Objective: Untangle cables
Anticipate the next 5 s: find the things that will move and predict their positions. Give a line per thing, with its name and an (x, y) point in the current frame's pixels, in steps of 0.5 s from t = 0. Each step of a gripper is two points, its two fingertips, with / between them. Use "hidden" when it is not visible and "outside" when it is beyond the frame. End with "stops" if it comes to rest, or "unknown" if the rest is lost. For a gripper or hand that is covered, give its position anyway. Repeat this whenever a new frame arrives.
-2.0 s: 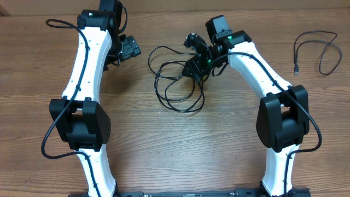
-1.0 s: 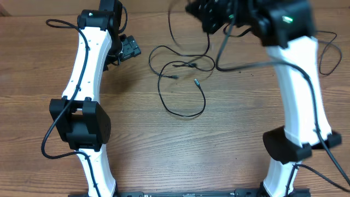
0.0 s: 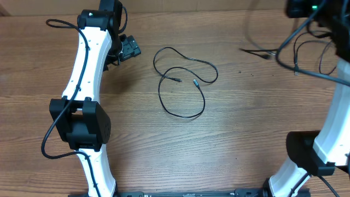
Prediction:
black cable with large USB plug: (268, 36) (314, 59) (297, 51) (328, 70) (327, 78) (324, 84) stops
robot's right gripper: outside (344, 3)/(344, 3) (340, 24)/(340, 24) outside outside (344, 50)/outside (260, 43)/(279, 43) (212, 76)/(224, 62) (202, 88)/(211, 72) (195, 89)/(200, 80) (202, 88)/(202, 88)

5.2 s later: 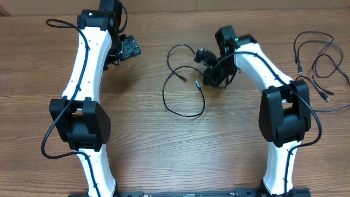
black cable with silver plug: (189, 80) (207, 69) (278, 58) (320, 79) (328, 94) (328, 104) (328, 106) stops
robot's right gripper: (205, 82)/(205, 82) (235, 41)/(235, 41) (326, 36)/(326, 36) outside outside outside (328, 51)/(348, 63) (254, 44)/(276, 44) (213, 47)/(239, 42) (209, 47)/(233, 42) (208, 47)/(233, 42)

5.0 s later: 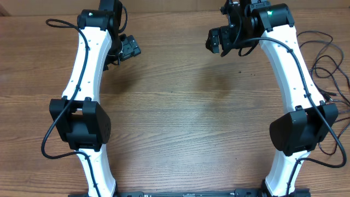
robot's left gripper: (109, 68)/(133, 56) (108, 68)/(132, 57) (114, 32)/(141, 21) (94, 54)/(126, 48) (81, 91)/(112, 88) (87, 113)/(115, 108) (88, 118)/(116, 114) stops

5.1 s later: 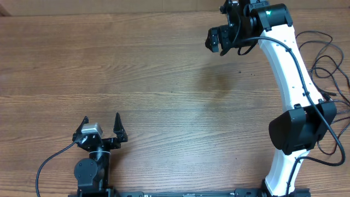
robot's right gripper: (208, 46)/(233, 41) (211, 31)/(237, 27) (215, 37)/(243, 30) (227, 82)/(254, 72) (239, 106)/(267, 99) (249, 111)/(278, 108) stops

